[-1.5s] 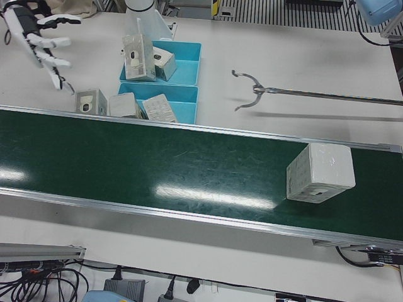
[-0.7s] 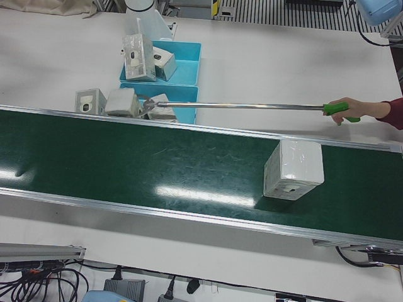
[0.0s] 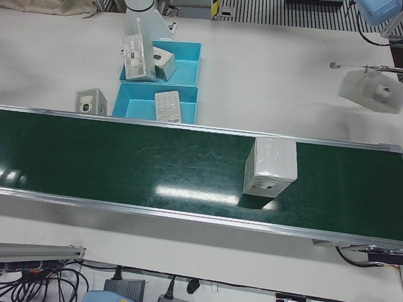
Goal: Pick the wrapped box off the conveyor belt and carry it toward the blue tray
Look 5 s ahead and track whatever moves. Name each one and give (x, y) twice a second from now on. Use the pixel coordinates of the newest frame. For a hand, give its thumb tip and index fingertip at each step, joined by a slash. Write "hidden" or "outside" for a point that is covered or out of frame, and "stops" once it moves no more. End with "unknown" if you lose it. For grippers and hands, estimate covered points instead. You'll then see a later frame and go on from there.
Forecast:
large white wrapped box: (270, 167) (254, 165) (238, 163) (221, 162) (204, 160) (188, 158) (172, 156) (157, 154) (141, 152) (126, 151) (111, 149)
white plastic-wrapped carton: (372, 91) (378, 109) (385, 127) hidden hidden hidden hidden hidden hidden hidden hidden
wrapped box with camera picture: (139, 58) (139, 58) (139, 58) (138, 58) (167, 67) (249, 95) (331, 122) (369, 134) (370, 134) (372, 135) (376, 137)
wrapped box with camera picture: (157, 61) (157, 61) (157, 61) (157, 61) (157, 61) (157, 61) (157, 61) (193, 69) (260, 84) (327, 99) (360, 110)
metal reacher with green handle: (384, 69) (344, 63) (305, 58) (265, 62) (250, 65) (278, 62) (305, 60) (329, 59) (350, 59) (371, 59) (362, 69)
human hand on the left: outside outside (380, 62)/(370, 72) (349, 69)/(339, 80) (324, 75)/(315, 86) outside outside outside outside outside outside

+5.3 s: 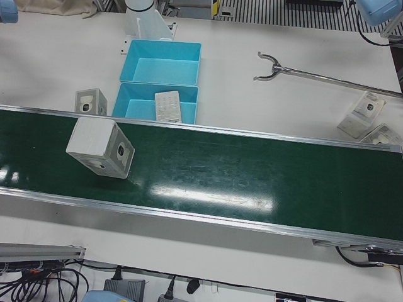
large white wrapped box: (101, 147) (86, 145) (72, 144) (58, 142) (45, 140) (32, 138) (24, 131) (25, 112) (31, 90) (77, 47) (118, 11)
wrapped box with camera picture: (382, 139) (387, 137) (393, 135) (398, 133) stops
wrapped box with camera picture: (361, 115) hidden hidden hidden hidden hidden hidden hidden hidden hidden (399, 187)
white five-fingered robot hand: outside outside outside outside outside outside (14, 99)/(5, 158) (13, 87)/(7, 138) (19, 71)/(14, 113) (65, 35)/(58, 59) (106, 2)/(99, 11)

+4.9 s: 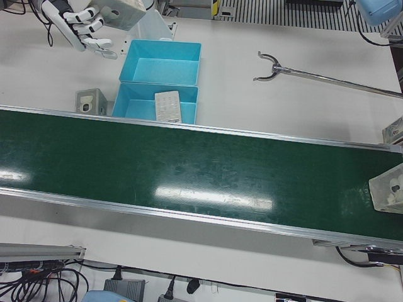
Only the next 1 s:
large white wrapped box: (117, 9) (127, 27) (138, 45)
wrapped box with camera picture: (401, 187) (389, 184) (378, 181)
white five-fingered robot hand: (106, 3)/(98, 11) (110, 2)/(110, 14) (115, 1)/(123, 16)

